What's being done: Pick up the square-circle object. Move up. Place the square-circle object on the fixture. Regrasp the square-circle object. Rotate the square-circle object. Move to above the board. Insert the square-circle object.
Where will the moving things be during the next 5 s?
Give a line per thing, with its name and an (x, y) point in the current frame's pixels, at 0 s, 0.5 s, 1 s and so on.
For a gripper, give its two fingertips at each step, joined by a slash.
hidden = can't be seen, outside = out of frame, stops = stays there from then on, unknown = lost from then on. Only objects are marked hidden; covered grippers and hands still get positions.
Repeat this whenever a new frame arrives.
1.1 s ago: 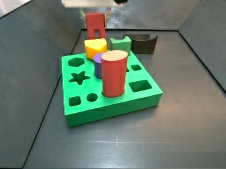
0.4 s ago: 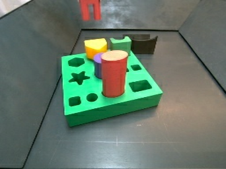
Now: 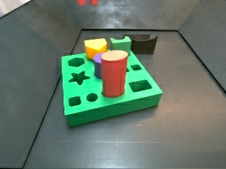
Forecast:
red square-circle two-legged block: (87, 0) hidden hidden hidden hidden hidden hidden (67, 27) (75, 57) (78, 67) (81, 71)
gripper: outside outside outside outside outside outside outside (80, 29)/(56, 30) (87, 57)/(67, 59) (92, 68)/(73, 69) (81, 71)/(62, 74)

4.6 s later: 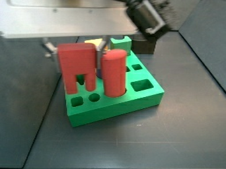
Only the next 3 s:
red square-circle two-legged block: (78, 68) (81, 72) (85, 76) (88, 80) stops
red oval cylinder: (114, 73) (118, 73) (121, 73) (125, 73) stops
gripper: (90, 68)/(70, 69) (84, 73)/(65, 75) (93, 77)/(76, 79) (98, 78)/(81, 82) (99, 80)/(82, 85) stops

